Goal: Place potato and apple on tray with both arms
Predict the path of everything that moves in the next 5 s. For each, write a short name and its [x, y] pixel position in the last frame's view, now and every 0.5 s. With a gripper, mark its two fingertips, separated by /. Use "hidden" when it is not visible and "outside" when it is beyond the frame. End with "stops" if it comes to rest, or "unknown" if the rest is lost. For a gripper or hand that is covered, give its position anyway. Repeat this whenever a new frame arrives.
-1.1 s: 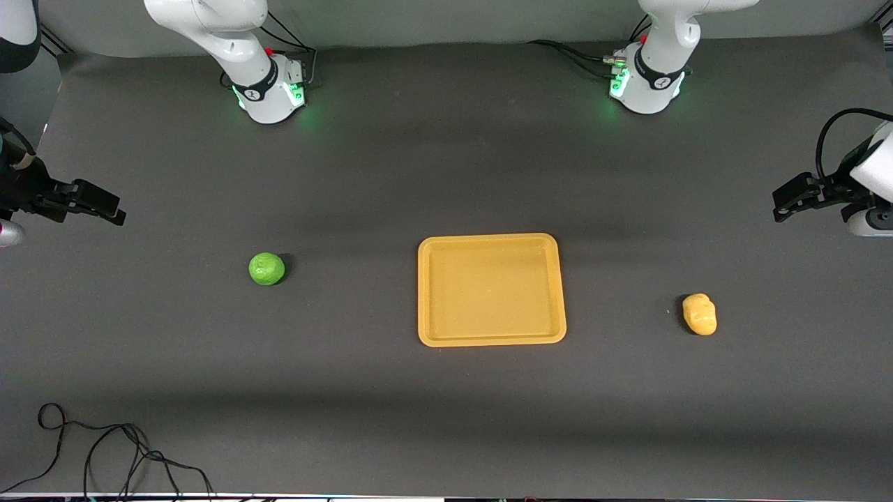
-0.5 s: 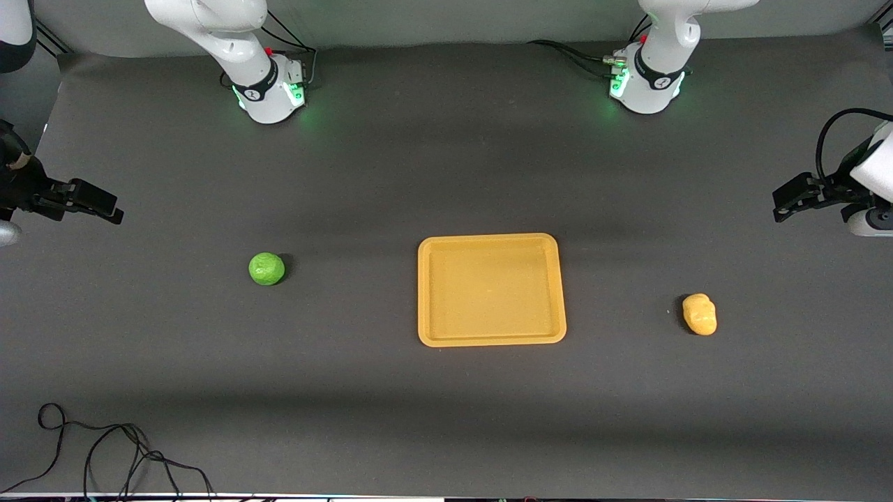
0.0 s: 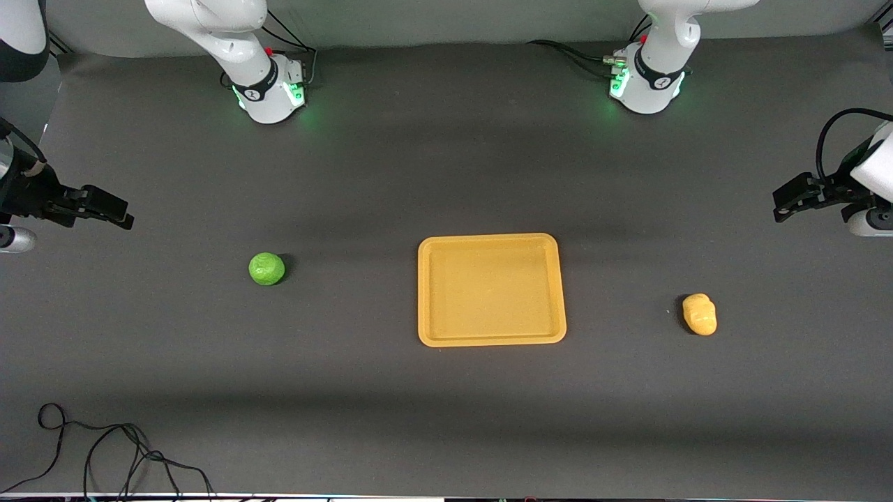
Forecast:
green apple: [266, 269] [266, 269] [266, 269] [266, 269] [266, 269] [266, 269] [264, 268] [258, 267] [280, 271] [343, 286] [411, 286]
yellow potato: [699, 314] [699, 314] [699, 314] [699, 314] [699, 314] [699, 314] [678, 304] [638, 285] hidden hidden hidden
robot's left gripper: [779, 217]/[842, 216] [778, 219]/[840, 219] [765, 235]/[824, 236] [722, 279]/[771, 280] [687, 305]/[729, 306] [681, 314]/[718, 314] [685, 315]/[711, 314] [649, 292]/[678, 288] [533, 277]/[559, 273] [521, 287]/[557, 281] [565, 299]/[606, 290]
robot's right gripper: [76, 222]/[129, 224] [111, 244]/[161, 245] [156, 270]/[201, 270] [209, 285]/[250, 283] [237, 278]/[275, 276] [246, 262]/[281, 261] [249, 265]/[283, 264] [250, 265]/[276, 266] [256, 262]/[287, 263] [325, 279]/[356, 284] [384, 288]/[415, 292]

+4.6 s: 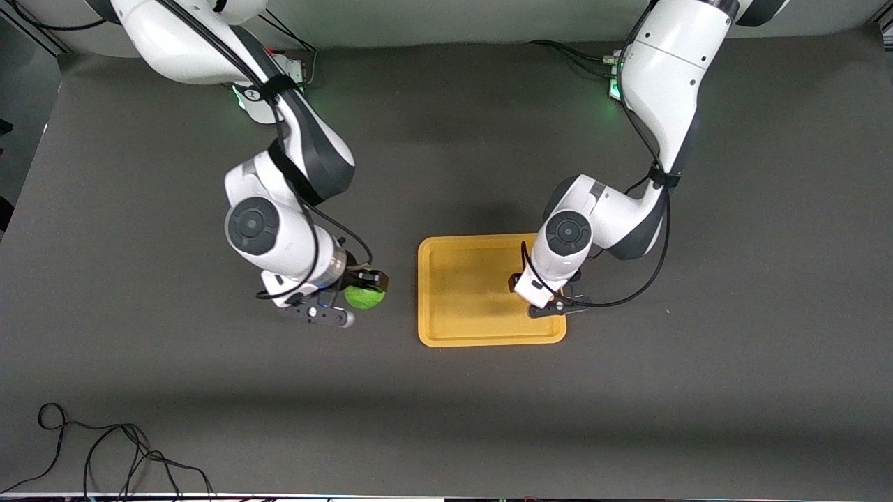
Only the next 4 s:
green apple: [364, 291] [429, 284] [482, 279] [477, 286] stops
robot's left gripper: [522, 289]/[558, 282] [593, 301]/[636, 292] [718, 271]/[771, 269] [767, 231]/[826, 229] stops
robot's right gripper: [347, 283]/[378, 288] [412, 281]/[441, 285] [465, 274]/[493, 276] [461, 280]/[488, 283] [454, 286]/[492, 290] [372, 282]/[416, 288] [209, 271]/[255, 277] [104, 247]/[152, 255] [86, 209]/[138, 210]

